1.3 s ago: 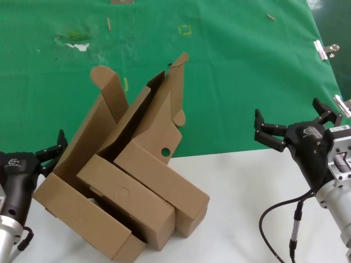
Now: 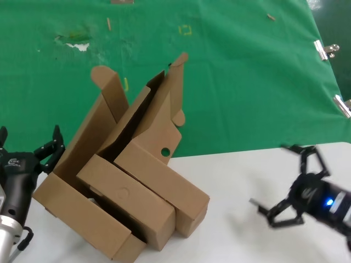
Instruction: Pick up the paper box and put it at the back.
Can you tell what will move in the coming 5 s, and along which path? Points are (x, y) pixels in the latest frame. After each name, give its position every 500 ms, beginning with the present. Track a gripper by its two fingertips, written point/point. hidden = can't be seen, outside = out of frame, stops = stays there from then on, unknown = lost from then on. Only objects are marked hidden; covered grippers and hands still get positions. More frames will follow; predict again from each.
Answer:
brown cardboard box with open lid: (163, 155) (163, 155) (163, 155) (163, 155) (163, 151) (215, 107) (253, 72) (239, 71) (237, 78) (239, 86) (238, 89)
robot's left gripper: (2, 132)/(55, 131) (8, 130)/(51, 129) (26, 126)/(36, 126) (29, 125)/(33, 125) stops
robot's right gripper: (253, 201)/(282, 149) (219, 240)/(237, 183) (201, 255)/(216, 196) (191, 248)/(205, 198) (187, 229)/(196, 201) (198, 195)/(202, 185) (236, 131)/(237, 128) (245, 129)/(245, 127) (245, 137)/(245, 134) (248, 145)/(248, 142) (250, 146)/(249, 141)

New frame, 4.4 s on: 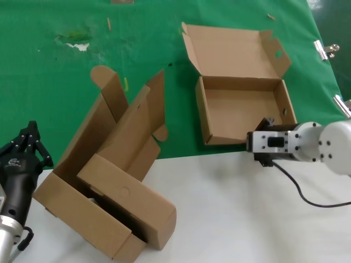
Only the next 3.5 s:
robot's left gripper: (29, 125)/(33, 125) (29, 125)/(33, 125) (29, 125)/(33, 125) (29, 125)/(33, 125) (28, 125)/(34, 125) (21, 126)/(40, 126) (11, 129)/(49, 128) outside/(57, 132)
robot's right gripper: (248, 145)/(248, 142) (249, 145)/(249, 141) (246, 148)/(246, 133) (242, 117)/(253, 80) (238, 116)/(264, 64) (226, 113)/(265, 60) (227, 105)/(275, 62) (238, 102)/(293, 71)

